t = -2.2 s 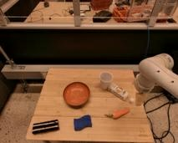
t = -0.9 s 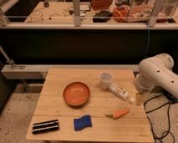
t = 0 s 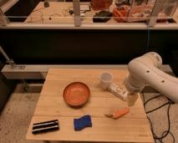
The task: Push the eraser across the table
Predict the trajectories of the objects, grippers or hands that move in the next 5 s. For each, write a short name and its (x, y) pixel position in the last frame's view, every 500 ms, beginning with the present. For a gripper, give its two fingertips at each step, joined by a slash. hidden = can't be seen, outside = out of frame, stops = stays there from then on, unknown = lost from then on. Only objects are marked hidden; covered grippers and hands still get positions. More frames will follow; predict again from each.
robot's right gripper: (129, 103)/(122, 83) (124, 105)/(116, 84) (118, 106)/(109, 86) (113, 108)/(103, 88) (109, 109)/(97, 90) (103, 110)/(90, 92) (95, 111)/(82, 94) (91, 113)/(77, 96) (88, 115)/(74, 99) (86, 116)/(72, 102) (80, 113)/(74, 107)

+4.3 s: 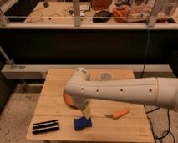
robot's right gripper: (87, 116)/(72, 100) (83, 115)/(72, 104) (77, 112)/(75, 110) (76, 113)/(74, 112) (75, 114)/(73, 112) (73, 115)/(72, 113) (72, 117)/(71, 116) (71, 120)/(70, 118) (69, 122)/(68, 120) (67, 123)/(66, 122) (65, 124)/(63, 123)

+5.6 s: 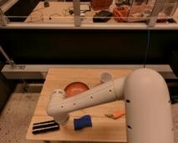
black eraser with white stripes: (46, 127) (46, 127) (43, 128) (41, 128) (40, 128) (39, 128) (38, 129) stops
robot's right gripper: (62, 125)/(60, 124) (60, 126)/(58, 125) (57, 127)/(55, 126) (56, 125)/(54, 124) (54, 124)/(52, 123) (53, 123)/(51, 122) (51, 122)/(49, 121) (50, 121)/(48, 120) (50, 119)/(48, 118) stops

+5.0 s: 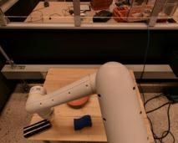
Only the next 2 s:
robot's right gripper: (50, 119)/(48, 118) (50, 119)/(48, 118) (48, 118)/(46, 118) (45, 119)/(44, 118) (45, 120)/(43, 119)

